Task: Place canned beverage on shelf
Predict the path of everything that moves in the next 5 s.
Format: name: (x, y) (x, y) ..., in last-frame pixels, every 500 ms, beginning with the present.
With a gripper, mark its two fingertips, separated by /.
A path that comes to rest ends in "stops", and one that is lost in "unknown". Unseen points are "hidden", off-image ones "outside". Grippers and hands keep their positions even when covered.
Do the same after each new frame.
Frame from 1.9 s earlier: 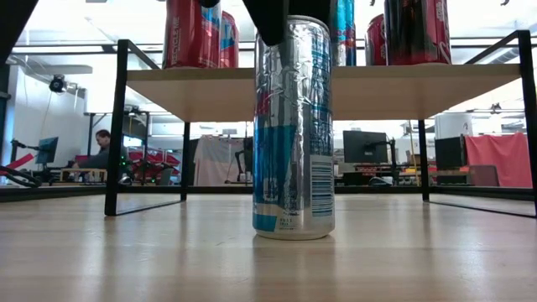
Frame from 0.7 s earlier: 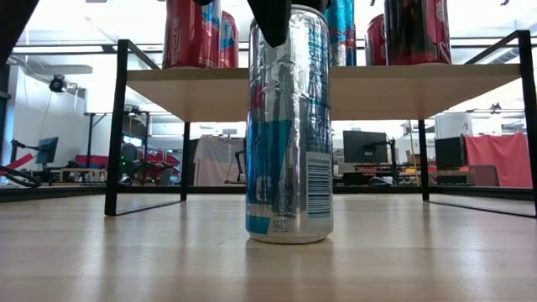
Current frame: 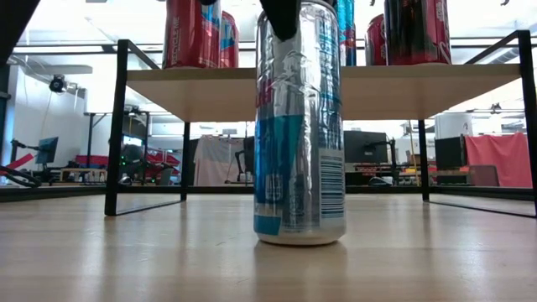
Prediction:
blue and silver Red Bull can: (300, 122) (297, 122) (299, 123) (300, 124) (300, 124) (258, 129) (251, 130) (249, 129) (241, 126) (232, 125) (223, 123)
robot's left gripper: (298, 33)/(318, 63) (292, 24)/(320, 59) (314, 12)/(353, 45) (283, 11)/(375, 12) (274, 40)/(372, 13) (225, 67)/(312, 42) (227, 82)/(294, 61) (232, 82)/(288, 68) (194, 60)/(270, 70) (192, 38)/(250, 72) (192, 37)/(248, 72)

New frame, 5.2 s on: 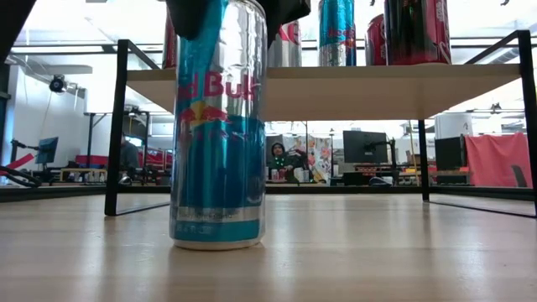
robot's left gripper: (189, 32)/(249, 72) (176, 21)/(237, 72) (174, 31)/(239, 77) (168, 12)/(275, 63) outside outside outside (117, 72)/outside outside (173, 16)/outside (177, 45)/outside

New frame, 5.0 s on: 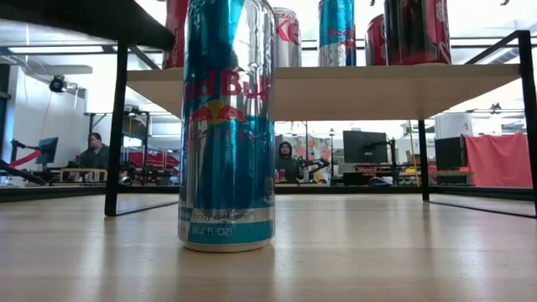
blue and silver Red Bull can: (227, 122) (245, 123) (253, 123) (253, 123) (255, 105) (258, 75) (268, 18) (289, 7) (318, 17) (335, 25) (340, 27)
robot's left gripper: (177, 45)/outside (213, 90)/(322, 43) (242, 112)/(340, 87) (234, 133)/(326, 135) (257, 113)/(311, 107) (261, 51)/(318, 31) outside outside outside outside (326, 2)/outside

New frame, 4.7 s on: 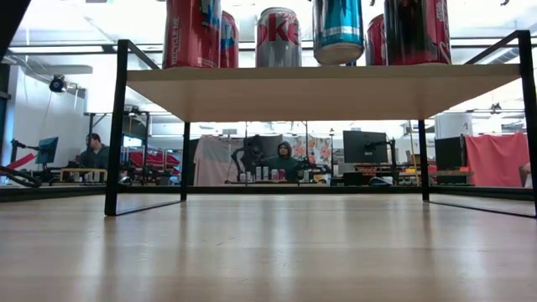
robot's left gripper: outside (331, 13)/outside (333, 20)/(372, 6) (335, 23)/(372, 9) (327, 25)/(380, 5) (321, 26)/(386, 1) (320, 7)/outside (289, 29)/outside outside outside outside

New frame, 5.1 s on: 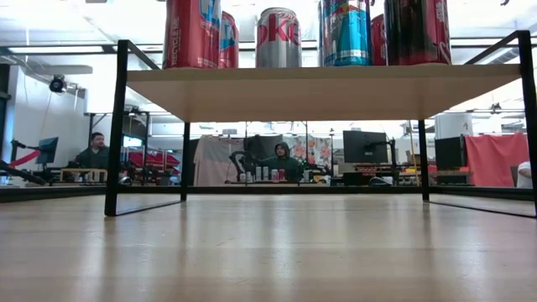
silver Diet Coke can: hidden hidden hidden hidden hidden hidden hidden (46, 124) (123, 106) (192, 97) (221, 108)
robot's left gripper: outside outside outside outside outside outside outside (49, 76)/(33, 21) (128, 39)/outside (190, 59)/(231, 13) (214, 64)/(266, 18)

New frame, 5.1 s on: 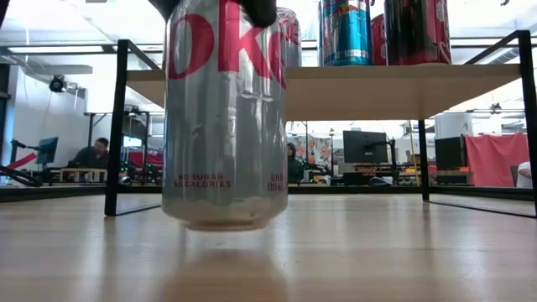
silver Diet Coke can: (225, 111) (229, 122) (226, 126) (219, 128) (219, 128) (221, 128) (232, 129) (249, 132) (264, 134) stops
robot's left gripper: (217, 68)/(270, 23) (220, 86)/(278, 48) (199, 92)/(277, 54) (191, 53)/outside (144, 36)/outside (145, 63)/outside (189, 102)/(323, 23) (215, 155)/(337, 123) (234, 153)/(345, 129) (248, 149)/(323, 142) (242, 139)/(316, 133)

